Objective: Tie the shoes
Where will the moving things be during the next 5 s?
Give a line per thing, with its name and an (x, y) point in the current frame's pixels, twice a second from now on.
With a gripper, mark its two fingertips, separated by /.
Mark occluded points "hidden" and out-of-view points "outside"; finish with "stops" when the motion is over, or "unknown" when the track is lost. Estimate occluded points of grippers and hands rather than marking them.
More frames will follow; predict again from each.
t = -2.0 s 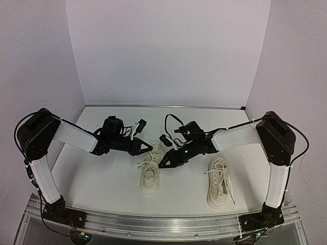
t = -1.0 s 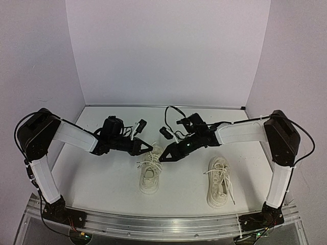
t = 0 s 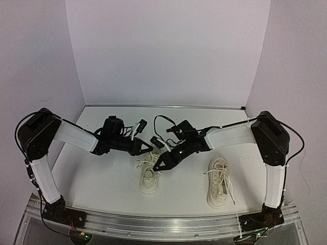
left gripper: (153, 149)/(153, 148) (153, 150)/(153, 149) (152, 149)/(152, 147) (150, 149)/(151, 147) (150, 151)/(150, 149) (149, 154)/(149, 153) (148, 155)/(148, 154) (146, 153)/(146, 152) (142, 153)/(142, 152) (135, 154)/(135, 152) (130, 158)/(130, 156)
right gripper: (154, 171)/(153, 169) (156, 170)/(155, 168) (158, 172)/(157, 171) (157, 174)/(156, 172) (160, 167)/(159, 165) (161, 167)/(160, 164) (159, 170)/(158, 167) stops

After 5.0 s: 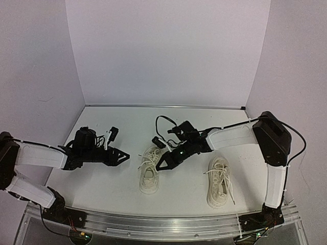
left gripper: (129, 157)/(130, 155) (140, 168)/(141, 166) (144, 166)/(144, 165) (147, 175)/(147, 174) (152, 194)/(152, 192) (147, 168)/(146, 161) (151, 160)/(151, 155) (153, 156)/(154, 153) (152, 153)/(152, 152) (147, 153)/(147, 152) (145, 153)/(145, 152)

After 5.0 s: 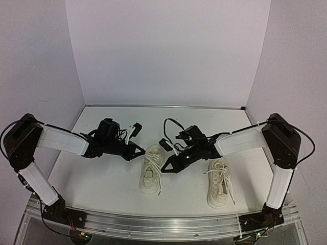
left gripper: (145, 153)/(145, 152) (145, 153)/(145, 152) (142, 153)/(142, 152) (140, 153)/(140, 152) (139, 153)/(139, 152) (139, 154)/(139, 153) (136, 154)/(136, 153) (136, 153)/(136, 152) (140, 149)/(140, 147) (145, 159)/(147, 156) (150, 173)/(154, 168)
right gripper: (161, 173)/(161, 171) (162, 173)/(162, 171) (162, 171)/(162, 169) (162, 169)/(162, 167) (163, 166)/(162, 164) (161, 164)/(160, 163) (164, 164)/(163, 163) (164, 162)/(164, 161) (168, 159)/(167, 156) (174, 156)/(173, 153) (179, 153)/(178, 150)

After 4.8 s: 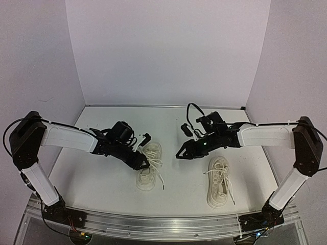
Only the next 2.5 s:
white lace-up sneaker: (149, 166) (164, 176) (187, 178) (193, 179) (195, 181) (196, 182)
left gripper: (147, 169)/(150, 165) (156, 179)/(161, 173) (182, 185)/(187, 181) (169, 176)/(174, 171) (146, 162)/(152, 156) (130, 152)/(136, 145)
right gripper: (177, 158)/(176, 156) (182, 145)/(181, 143) (184, 138)/(183, 135) (183, 136)/(182, 134) stops

